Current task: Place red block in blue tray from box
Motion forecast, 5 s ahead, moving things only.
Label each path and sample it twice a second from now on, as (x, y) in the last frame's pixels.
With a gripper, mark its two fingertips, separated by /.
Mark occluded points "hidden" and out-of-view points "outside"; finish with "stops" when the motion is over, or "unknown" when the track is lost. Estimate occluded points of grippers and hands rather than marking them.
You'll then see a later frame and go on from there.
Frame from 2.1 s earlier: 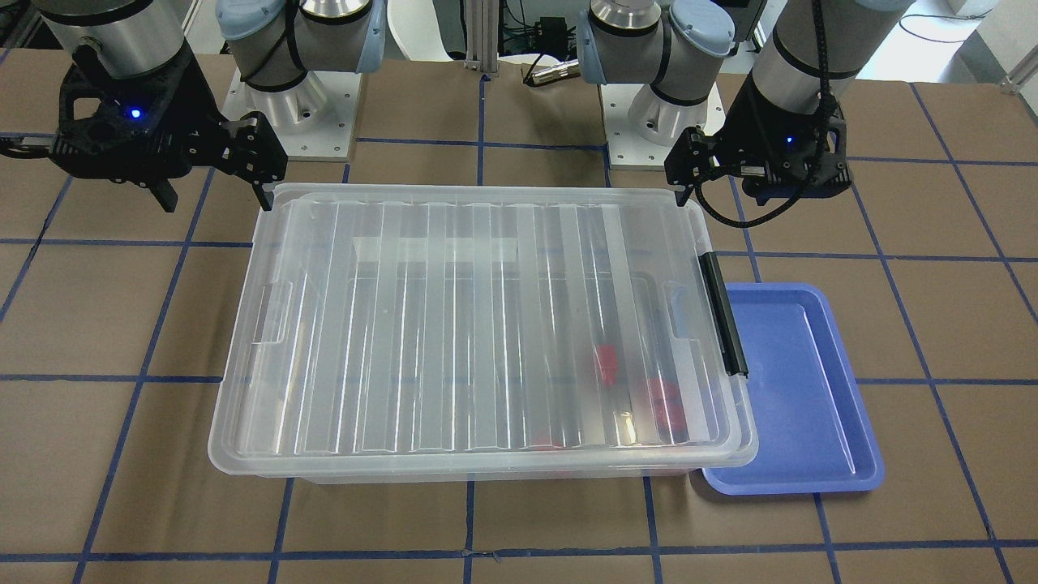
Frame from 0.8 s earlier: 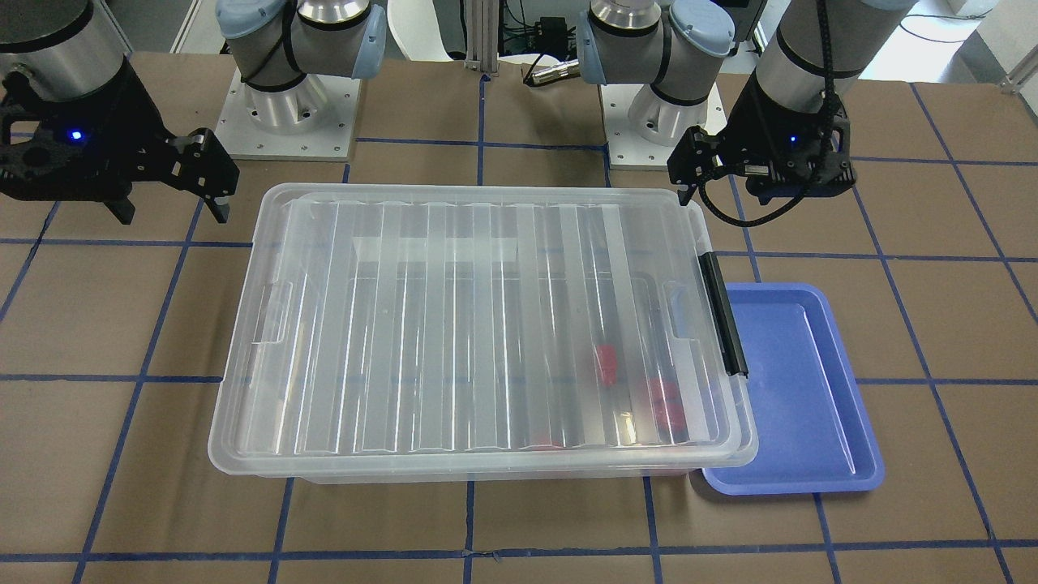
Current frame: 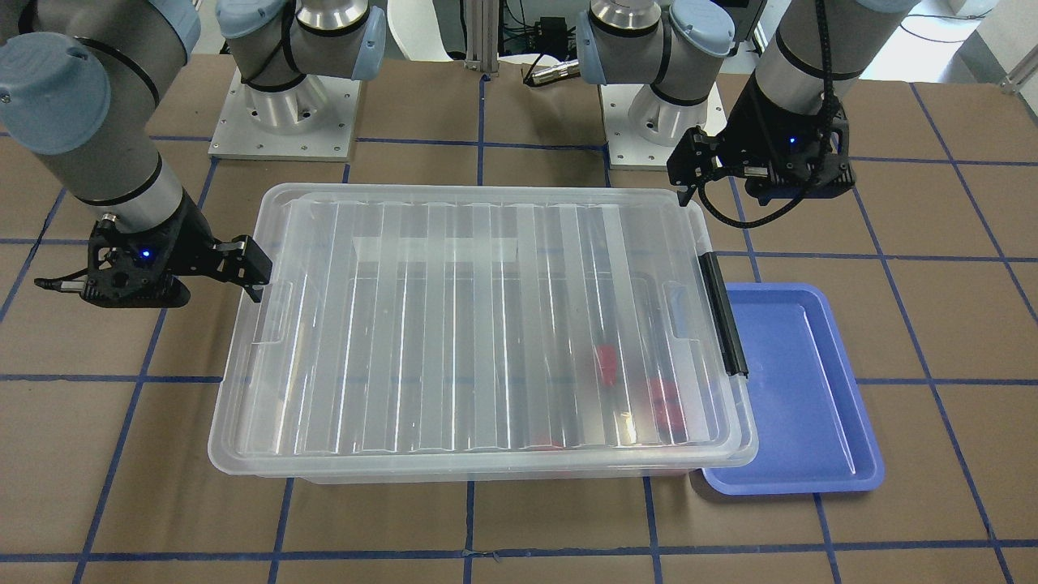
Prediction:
clear plastic box lid: (480, 323) (478, 323) (474, 323) (434, 322) (393, 321) (347, 318) (300, 313) stops
robot's left gripper: (756, 200)/(684, 201) (756, 200)/(684, 201) (755, 202)/(683, 203) (753, 203)/(682, 203) (756, 206)/(684, 204) (755, 221)/(682, 219) (738, 251)/(668, 252) (692, 292)/(634, 294) (675, 324)/(621, 326) (646, 341)/(596, 342) (631, 348)/(584, 349)
robot's right gripper: (256, 295)/(184, 296) (264, 311)/(194, 313) (250, 326)/(177, 326) (209, 329)/(134, 326) (169, 328)/(93, 323) (119, 320)/(41, 317) (70, 308)/outside (62, 305)/outside (53, 303)/outside (21, 236)/outside (34, 164)/outside

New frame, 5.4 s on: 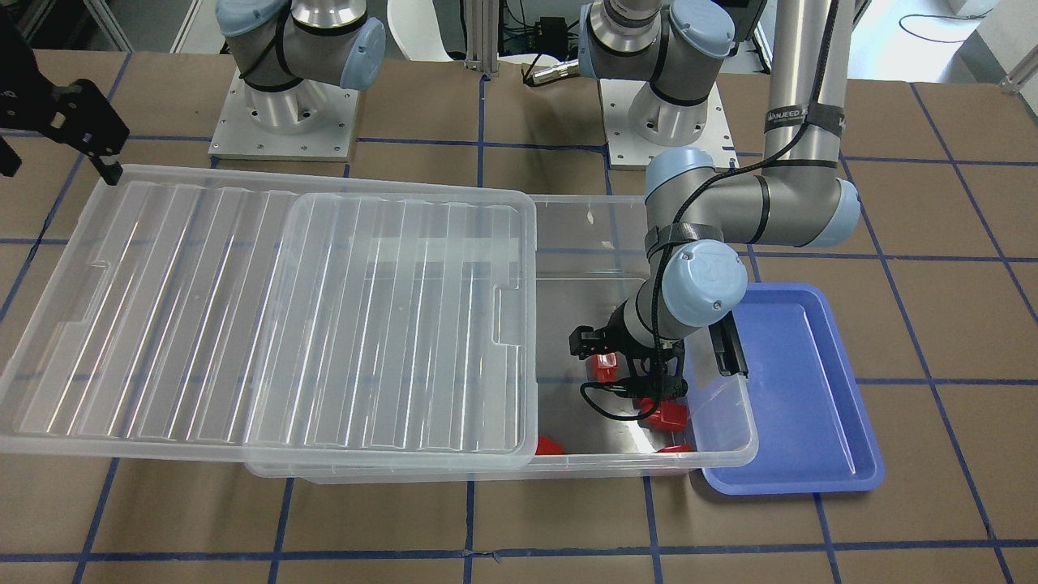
red block: (605, 365) (607, 370) (609, 375) (633, 368) (672, 364) (723, 369) (774, 375) (797, 379) (780, 380) stops
robot's left gripper: (628, 352)/(583, 352) (623, 357)/(584, 359) (616, 367)/(596, 368) (632, 362)/(609, 363) (707, 348)/(682, 351) (816, 342)/(791, 344) (832, 357)/(809, 357) (792, 372)/(772, 370) (781, 369)/(761, 367) (781, 373)/(761, 371) (780, 378)/(761, 375)
robot's right gripper: (113, 179)/(19, 171) (234, 212)/(145, 203) (251, 222)/(161, 213) (252, 223)/(163, 215) (265, 224)/(178, 219) (259, 224)/(171, 220) (130, 226)/(35, 226) outside outside (32, 269)/outside (67, 281)/outside

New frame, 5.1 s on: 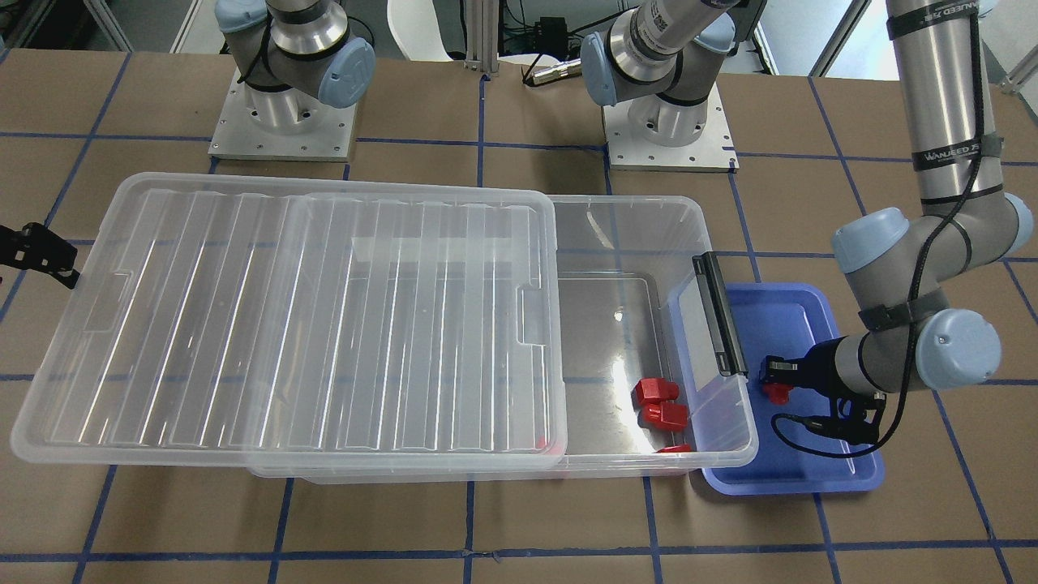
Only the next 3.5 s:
clear plastic box lid: (313, 316) (365, 321) (415, 324) (434, 324) (453, 324) (472, 324) stops
robot's left gripper: (780, 380)/(761, 377) (791, 384)/(757, 379) (823, 383)/(767, 374) (867, 334)/(801, 327) (819, 265)/(742, 263) (763, 221)/(686, 221) (762, 209)/(686, 209) (761, 208)/(686, 209)
robot's right gripper: (75, 283)/(3, 286) (121, 291)/(50, 293) (174, 304)/(103, 303) (211, 308)/(139, 307) (226, 310)/(154, 309) (186, 288)/(103, 286) (179, 214)/(91, 209) (274, 194)/(186, 190)

